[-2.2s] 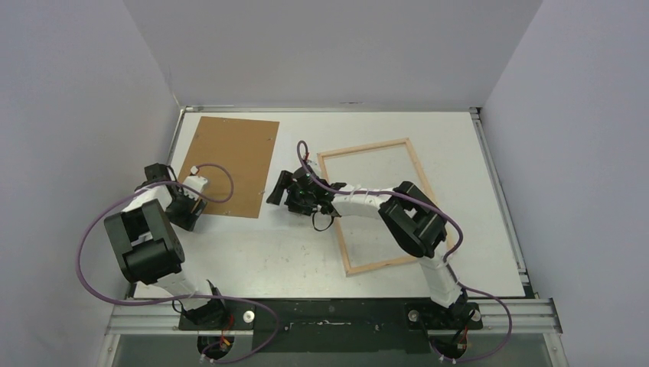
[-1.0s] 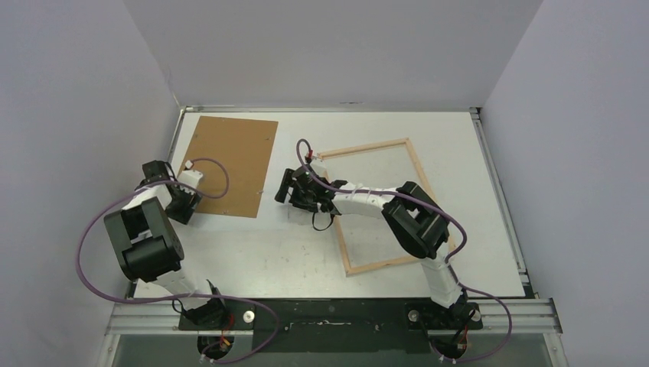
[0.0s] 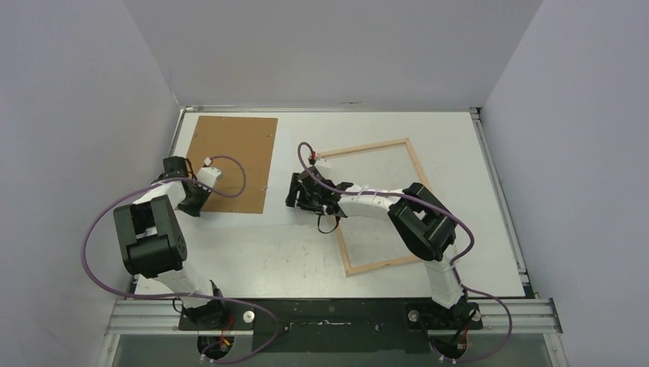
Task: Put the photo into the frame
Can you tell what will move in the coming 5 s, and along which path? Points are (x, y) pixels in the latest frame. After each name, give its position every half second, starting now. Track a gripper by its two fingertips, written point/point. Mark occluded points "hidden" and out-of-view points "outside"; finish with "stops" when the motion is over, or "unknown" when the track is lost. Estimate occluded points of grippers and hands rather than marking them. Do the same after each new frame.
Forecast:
brown backing board: (228, 164) (228, 164) (226, 163) (226, 163) (226, 163) (225, 163) (225, 163) (225, 163) (223, 163) (230, 170) (242, 176)
white photo sheet: (235, 176) (235, 176) (234, 175) (234, 175) (233, 175) (233, 175) (233, 175) (233, 175) (232, 176) (237, 186) (246, 197)
robot's right gripper: (288, 202)/(307, 205) (277, 200)/(298, 205) (267, 197)/(287, 204) (265, 197)/(284, 204) (263, 195)/(280, 204) (271, 191)/(288, 197) (272, 166)/(294, 168) (279, 178)/(291, 175) (277, 188)/(279, 187) (278, 206)/(280, 205) (285, 220)/(287, 219)

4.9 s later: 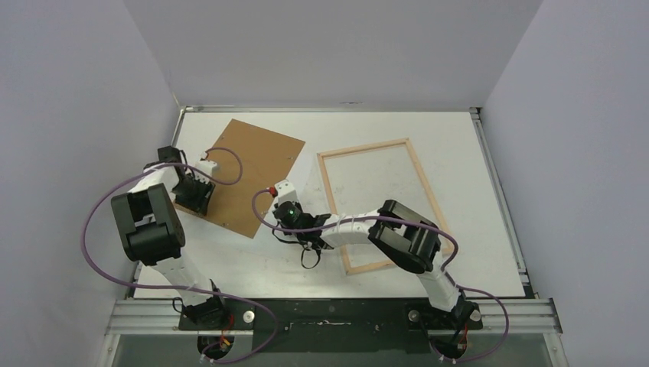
brown backing board: (241, 175) (243, 178) (245, 180) (246, 182) (246, 182) (245, 181) (243, 180) (237, 171) (230, 161) stops
white photo sheet: (245, 197) (247, 201) (248, 204) (249, 205) stops
robot's left gripper: (197, 209)/(206, 213) (253, 214)/(261, 220) (256, 224)/(265, 231) (247, 216)/(257, 223) (258, 213)/(268, 221) (257, 221)/(269, 232) (252, 213)/(264, 224) (238, 199)/(250, 208) (224, 189)/(236, 196) (216, 176)/(230, 183) (216, 191)/(230, 197)
robot's right gripper: (284, 219)/(286, 218) (287, 223)/(289, 222) (288, 225)/(290, 224) (290, 226)/(292, 225) (291, 227)/(293, 226) (291, 227)/(293, 226) (291, 227)/(293, 226) (292, 229)/(294, 228) (301, 243)/(303, 242) (284, 207)/(286, 205) (280, 212)/(281, 211)

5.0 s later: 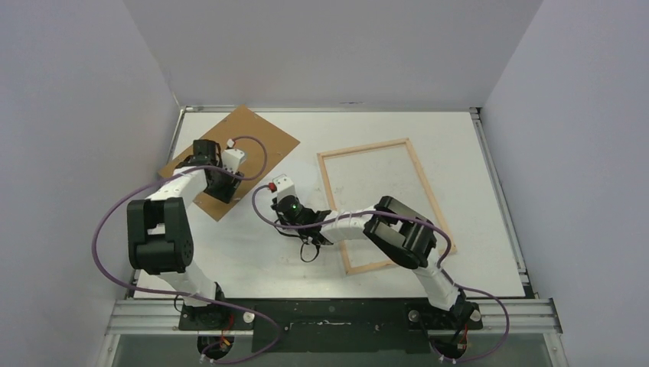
brown backing board: (229, 160) (236, 165) (243, 169) (246, 171) (249, 170) (253, 166) (253, 162) stops
white photo sheet: (249, 210) (257, 216) (265, 222) (269, 225) (269, 223) (267, 218) (263, 216) (259, 214) (257, 214) stops
light wooden picture frame: (382, 204) (382, 204) (382, 204) (382, 204) (388, 204) (401, 203) (408, 203) (415, 202) stops
robot's left gripper: (217, 192)/(231, 199) (228, 199)/(239, 209) (219, 191)/(232, 200) (224, 186)/(237, 195) (239, 213)/(250, 224) (234, 202)/(245, 213) (211, 200)/(223, 210) (184, 220)/(195, 230) (190, 223)/(200, 235) stops
robot's right gripper: (280, 213)/(282, 212) (288, 234)/(290, 233) (299, 247)/(300, 245) (310, 217)/(313, 216) (315, 201)/(321, 200) (338, 201)/(347, 200) (329, 190)/(349, 187) (309, 194)/(330, 190) (305, 197)/(325, 194) (295, 205)/(313, 205) (299, 205)/(313, 213)

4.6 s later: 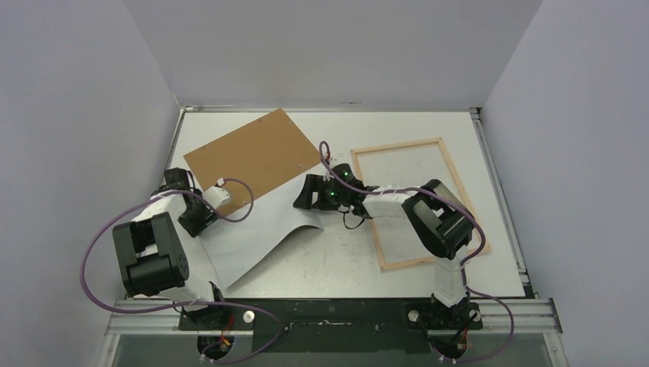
robot's right gripper: (294, 205)/(313, 206) (299, 206)/(313, 214) (300, 203)/(312, 213) (298, 204)/(311, 212) (315, 218)/(340, 220) (329, 227)/(357, 231) (334, 216)/(337, 216) (323, 224)/(334, 223) (318, 237)/(345, 236) (320, 231)/(346, 234) (327, 222)/(354, 224)

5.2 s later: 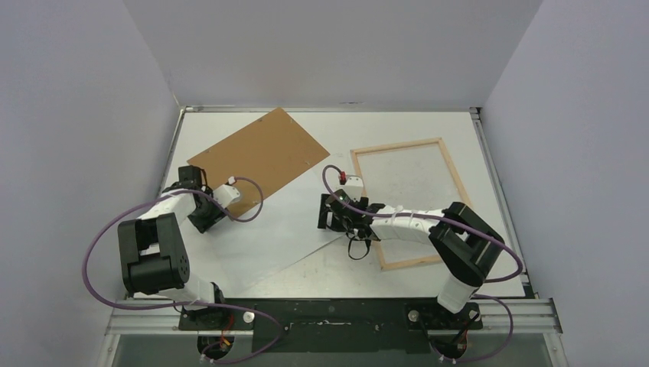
brown backing board: (258, 161) (258, 161) (258, 161) (258, 161) (258, 161) (258, 161) (258, 161) (261, 163) (268, 165) stops
white photo sheet: (261, 214) (259, 213) (258, 213) (258, 211) (259, 212) (260, 214) (262, 216) (264, 212) (272, 200) (310, 172) (389, 182)
robot's left gripper: (201, 219)/(208, 229) (202, 219)/(208, 229) (202, 219)/(208, 229) (202, 219)/(208, 229) (202, 219)/(208, 229) (202, 219)/(208, 229) (202, 219)/(208, 229) (198, 213)/(215, 234) (178, 156)/(205, 173) (189, 151)/(219, 163) (266, 167)/(289, 182)
robot's right gripper: (321, 221)/(348, 222) (308, 217)/(329, 225) (304, 212)/(321, 223) (292, 214)/(308, 225) (287, 217)/(306, 228) (288, 217)/(310, 229) (294, 218)/(315, 231) (312, 220)/(314, 221) (302, 193)/(305, 193) (329, 148)/(332, 148) (428, 104)/(432, 106)

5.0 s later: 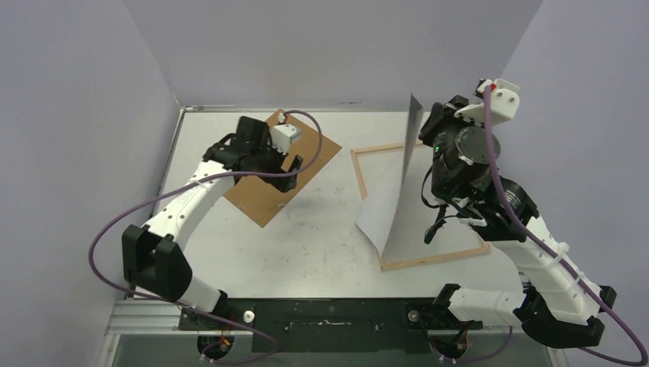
white photo sheet: (394, 183) (416, 202) (426, 211) (426, 211) (426, 211) (426, 211) (426, 211) (420, 210) (402, 206) (385, 202) (375, 200)
light wooden picture frame: (417, 202) (417, 202) (417, 202) (417, 202) (417, 202) (417, 202) (417, 202) (411, 201) (394, 197) (377, 194) (368, 193)
robot's left gripper: (273, 169)/(296, 185) (321, 173)/(343, 184) (325, 174)/(348, 184) (322, 186)/(344, 195) (317, 186)/(340, 196) (314, 185)/(337, 195) (313, 185)/(335, 196) (309, 183)/(332, 194) (298, 180)/(321, 189) (291, 177)/(315, 185) (292, 173)/(314, 181)
robot's right gripper: (435, 103)/(439, 105) (452, 114)/(466, 121) (444, 153)/(474, 170) (475, 153)/(495, 176) (464, 149)/(483, 169) (491, 185)/(505, 214) (491, 222)/(495, 234) (483, 225)/(486, 235) (453, 220)/(458, 230) (427, 223)/(432, 232) (436, 222)/(445, 240)

